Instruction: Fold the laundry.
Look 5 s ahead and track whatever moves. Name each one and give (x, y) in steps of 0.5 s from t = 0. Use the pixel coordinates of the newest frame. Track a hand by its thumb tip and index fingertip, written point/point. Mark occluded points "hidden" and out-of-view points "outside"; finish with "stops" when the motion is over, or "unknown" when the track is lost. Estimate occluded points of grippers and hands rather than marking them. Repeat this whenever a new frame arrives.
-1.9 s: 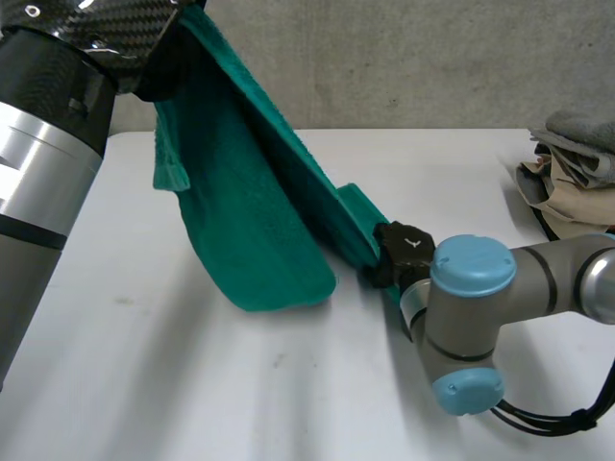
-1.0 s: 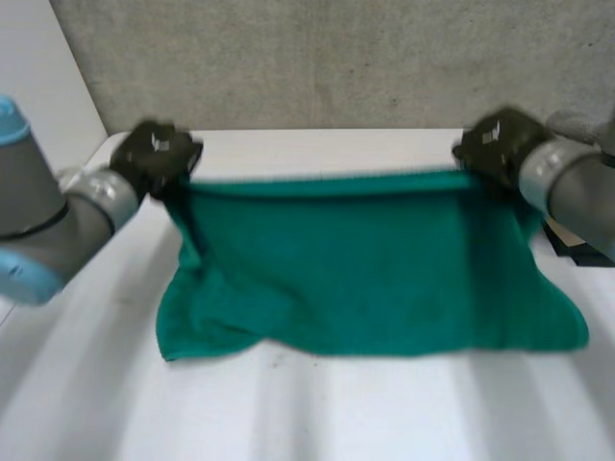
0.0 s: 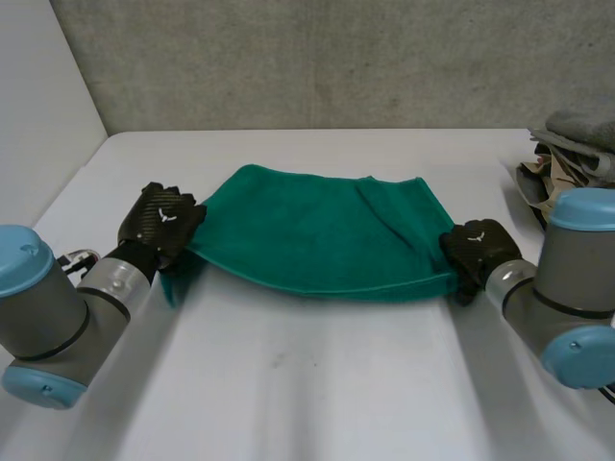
green towel: (320, 235) (312, 248) (310, 244) (312, 255) (291, 149) (289, 134) (315, 258) (336, 283) (344, 273) (346, 274) (387, 281)
left robot hand: (186, 253)/(203, 219) (175, 296)/(192, 257) (145, 296)/(157, 264) (56, 248)/(77, 197) (61, 134)/(71, 89) (74, 127)/(82, 88) (99, 282)/(118, 248) (174, 232)/(186, 197) (211, 208)/(228, 170) (186, 266)/(216, 193) (183, 266)/(213, 189)
right robot hand: (460, 294)/(445, 250) (482, 296)/(466, 257) (487, 294)/(473, 257) (586, 291)/(534, 246) (523, 157)/(492, 109) (500, 136)/(477, 90) (538, 284)/(505, 246) (507, 269)/(487, 238) (484, 243)/(469, 204) (518, 338)/(488, 263) outside

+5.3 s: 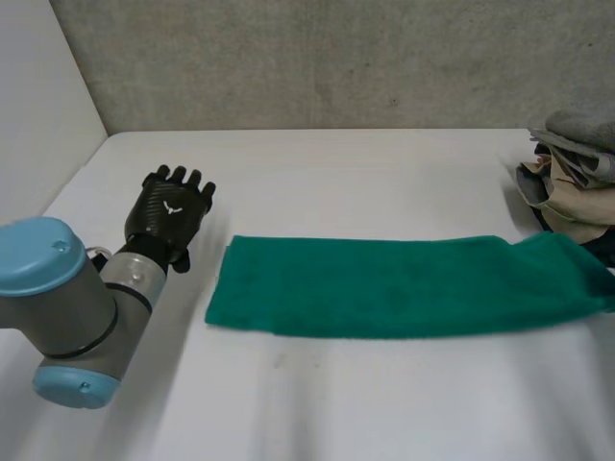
green towel: (411, 285) (339, 287) (316, 286) (318, 286) (319, 287) (321, 291) (325, 297) (326, 299) (325, 300) (325, 301) (328, 289)
left robot hand: (182, 266)/(210, 187) (160, 249)/(182, 161) (229, 259)/(257, 168) (270, 269)/(303, 181) (263, 274)/(294, 190) (262, 263)/(287, 177) (263, 243)/(281, 149) (276, 293)/(290, 209) (283, 281)/(307, 199) (302, 264)/(348, 181) (308, 265)/(365, 184)
right robot hand: outside (350, 294)/(323, 250) (326, 335)/(292, 273) (401, 337)/(367, 265) (406, 330)/(378, 275) (398, 315)/(372, 253) (380, 294)/(354, 212) (365, 317)/(338, 237) (369, 320)/(336, 239) (362, 338)/(327, 254) (359, 333)/(329, 267)

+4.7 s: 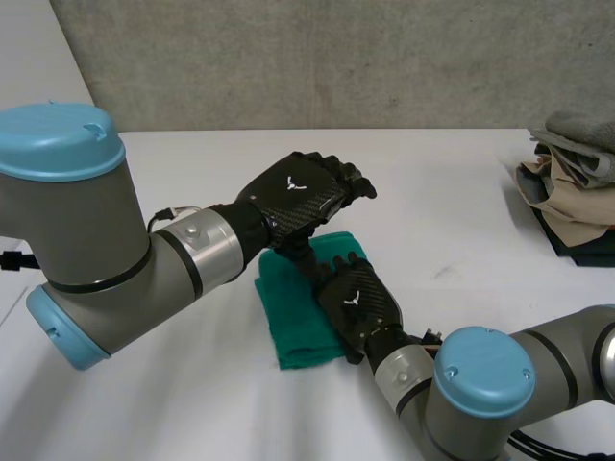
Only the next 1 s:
green towel: (325, 301) (330, 281) (460, 102)
left robot hand: (315, 275)/(372, 194) (304, 259)/(361, 178) (300, 239)/(356, 154)
right robot hand: (354, 358)/(319, 276) (363, 316)/(336, 262) outside

